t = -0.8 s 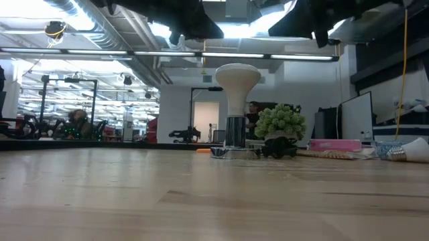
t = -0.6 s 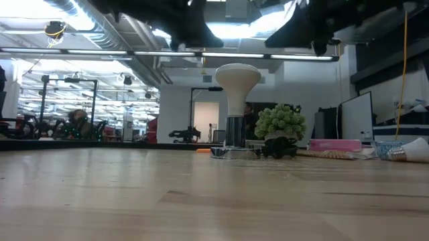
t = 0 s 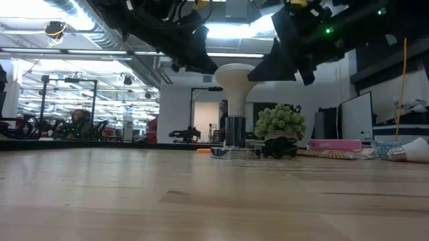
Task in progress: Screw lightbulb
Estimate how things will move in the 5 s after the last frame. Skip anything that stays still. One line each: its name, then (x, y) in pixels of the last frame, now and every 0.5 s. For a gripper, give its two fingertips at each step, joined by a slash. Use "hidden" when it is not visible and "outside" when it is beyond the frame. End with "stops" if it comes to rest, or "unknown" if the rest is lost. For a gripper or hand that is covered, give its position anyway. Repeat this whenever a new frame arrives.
white light bulb: (237, 90) (237, 90) (239, 89) (239, 89) (243, 90) (246, 90) (251, 88) (255, 84) (251, 76) (247, 76) (242, 92)
chrome lamp socket base: (235, 141) (236, 141) (245, 140) (243, 140) (243, 141) (246, 141) (253, 141) (263, 142) (269, 142) stops
bundled black power cord: (279, 148) (279, 148) (289, 148) (286, 148) (286, 148) (289, 148) (295, 148) (303, 149) (306, 149) stops
robot's left gripper: (221, 73)/(221, 73) (220, 77)/(220, 77) (224, 70)/(224, 70) (227, 56)/(227, 56) (220, 60)/(220, 60) (226, 82)/(226, 82) (231, 82)/(231, 82) (232, 84)/(232, 84) (235, 78)/(235, 78) (235, 76)/(235, 76) (232, 97)/(232, 97)
robot's right gripper: (249, 78)/(250, 78) (253, 79)/(253, 79) (254, 85)/(254, 85) (253, 86)/(253, 86) (264, 68)/(264, 68) (266, 60)/(266, 60) (265, 87)/(265, 87) (264, 92)/(264, 92) (255, 81)/(255, 81) (254, 84)/(254, 84) (248, 105)/(248, 105)

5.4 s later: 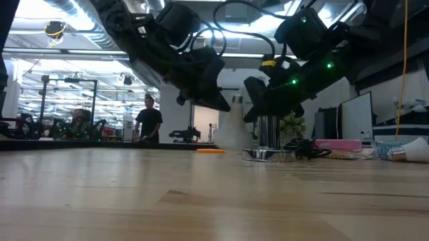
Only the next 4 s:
white light bulb: (234, 128) (228, 133) stops
robot's left gripper: (230, 109)/(230, 109) (224, 116)/(224, 116) (220, 52)/(220, 52) outside (132, 49)/(132, 49) (117, 81)/(117, 81) (112, 96)/(112, 96) (113, 65)/(113, 65) (112, 56)/(112, 56)
robot's right gripper: (246, 118)/(246, 118) (243, 118)/(243, 118) (248, 49)/(248, 49) outside (312, 76)/(312, 76) (317, 96)/(317, 96) (322, 110)/(322, 110) (328, 83)/(328, 83) (332, 61)/(332, 61)

